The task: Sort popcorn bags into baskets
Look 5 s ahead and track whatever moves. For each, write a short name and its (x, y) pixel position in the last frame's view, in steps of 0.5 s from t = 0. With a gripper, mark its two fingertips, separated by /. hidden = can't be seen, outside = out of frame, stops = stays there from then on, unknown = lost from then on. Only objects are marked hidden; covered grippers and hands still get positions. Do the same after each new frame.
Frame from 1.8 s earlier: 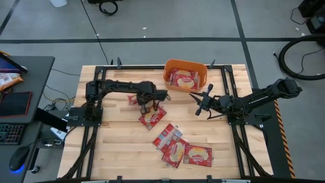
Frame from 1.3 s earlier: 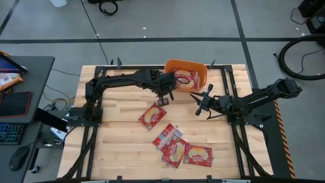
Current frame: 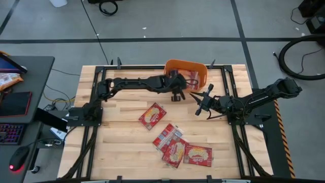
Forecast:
red popcorn bag: (152, 116) (152, 116) (152, 116) (152, 114) (152, 110) (156, 106) (167, 91) (173, 87) (179, 82) (184, 78) (184, 78)
robot's left gripper: (181, 82)/(181, 87) (165, 109)/(165, 114) (159, 115)/(161, 120) (155, 116)/(156, 122) (153, 115)/(153, 116) (159, 110)/(159, 110) (171, 94)/(171, 94) (183, 81)/(183, 81) (185, 75)/(185, 75) (182, 84)/(182, 87) (174, 114)/(173, 117)

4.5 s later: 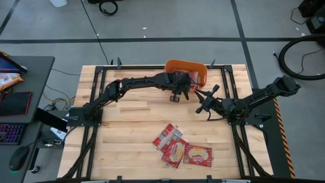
red popcorn bag with white panel: (168, 138) (168, 138) (168, 138) (168, 138) (165, 136) (158, 131) (152, 127) (151, 126) stops
red popcorn bag: (175, 151) (175, 151) (175, 151) (175, 151) (173, 149) (168, 144) (164, 138) stops
robot's left gripper: (182, 85)/(181, 89) (174, 115)/(173, 119) (171, 129)/(170, 133) (181, 143)/(180, 148) (170, 139)/(170, 143) (162, 136)/(163, 141) (159, 137)/(155, 141) (157, 131)/(154, 135) (151, 127)/(148, 131) (145, 121)/(144, 126) (138, 119)/(140, 124)
robot's right gripper: (194, 90)/(195, 89) (192, 94)/(193, 93) (187, 100)/(188, 98) (188, 111)/(188, 109) (190, 121)/(190, 120) (193, 128)/(193, 127) (195, 132)/(195, 131) (196, 135)/(196, 133) stops

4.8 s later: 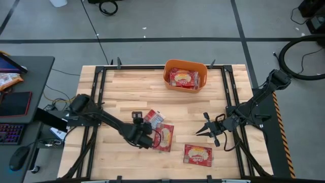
red popcorn bag with white panel: (150, 124) (150, 124) (150, 123) (149, 123) (149, 123) (148, 123) (151, 124) (154, 124) (156, 123) (158, 120) (166, 102)
robot's left gripper: (142, 120)/(142, 126) (137, 121)/(140, 124) (147, 129)/(148, 133) (151, 132)/(153, 135) (147, 131)/(148, 134) (144, 131)/(144, 131) (145, 131)/(145, 131) (149, 131)/(149, 131) (151, 129)/(151, 129) (149, 118)/(150, 122) (147, 108)/(148, 113)
robot's right gripper: (197, 135)/(196, 134) (197, 135)/(196, 134) (197, 135)/(196, 134) (197, 135)/(196, 134) (197, 135)/(196, 134) (197, 135)/(196, 134) (188, 136)/(187, 135) (166, 132)/(166, 126) (163, 124)/(163, 120) (166, 119)/(166, 118) (175, 100)/(175, 100)

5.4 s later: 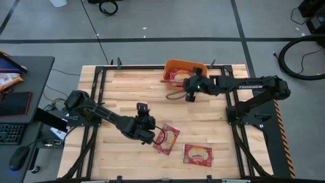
red popcorn bag with white panel: (174, 81) (185, 76) (187, 77) stops
red popcorn bag: (166, 139) (166, 139) (166, 139) (166, 139) (166, 139) (166, 139) (166, 139) (166, 139) (166, 140) (168, 133) (178, 103)
robot's left gripper: (149, 109)/(149, 113) (150, 112)/(150, 117) (151, 116)/(150, 121) (152, 115)/(152, 121) (156, 119)/(155, 124) (158, 119)/(158, 124) (161, 130)/(161, 135) stops
robot's right gripper: (184, 82)/(184, 82) (190, 76)/(190, 76) (194, 76)/(194, 76) (196, 72)/(199, 68) (184, 88)/(185, 83) (179, 124)/(177, 118) (177, 140)/(175, 134) (176, 144)/(173, 139) (174, 141)/(172, 137) (174, 134)/(174, 134) (182, 105)/(182, 104)

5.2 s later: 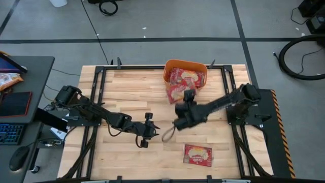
red popcorn bag: (182, 91) (184, 77) (184, 74) (185, 73) stops
red popcorn bag: (198, 156) (198, 156) (198, 156) (198, 156) (197, 153) (194, 139) (190, 125) (188, 116) (188, 116) (188, 114) (185, 112)
robot's left gripper: (160, 129)/(160, 134) (160, 129)/(160, 134) (160, 129)/(160, 134) (158, 130)/(157, 135) (155, 134)/(155, 139) (156, 129)/(156, 135) stops
robot's right gripper: (186, 94)/(186, 94) (189, 78)/(189, 77) (188, 77)/(189, 74) (186, 106)/(185, 101) (197, 152)/(194, 147) (198, 147)/(195, 142) (188, 123)/(186, 119) (184, 125)/(184, 120) (184, 125)/(186, 118) (189, 121)/(189, 119) (186, 118)/(186, 117)

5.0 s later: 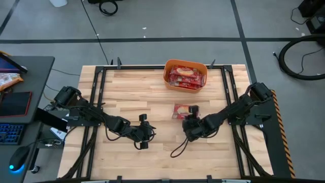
red popcorn bag: (185, 112) (188, 88) (185, 76) (185, 73) stops
robot's left gripper: (156, 129)/(156, 134) (156, 129)/(157, 134) (156, 129)/(157, 134) (156, 128)/(156, 133) (151, 124)/(152, 129) (146, 114)/(146, 114) (139, 112)/(139, 112) (131, 108)/(131, 108) (130, 107)/(130, 107) (126, 105)/(126, 105) (126, 108)/(126, 108)
robot's right gripper: (186, 118)/(186, 117) (187, 96)/(187, 95) (184, 80)/(184, 79) (188, 77)/(189, 74) (191, 90)/(192, 86) (194, 98)/(194, 95) (201, 98)/(201, 94) (202, 98)/(202, 94) (200, 103)/(200, 100) (204, 99)/(204, 96) (202, 101)/(203, 98)

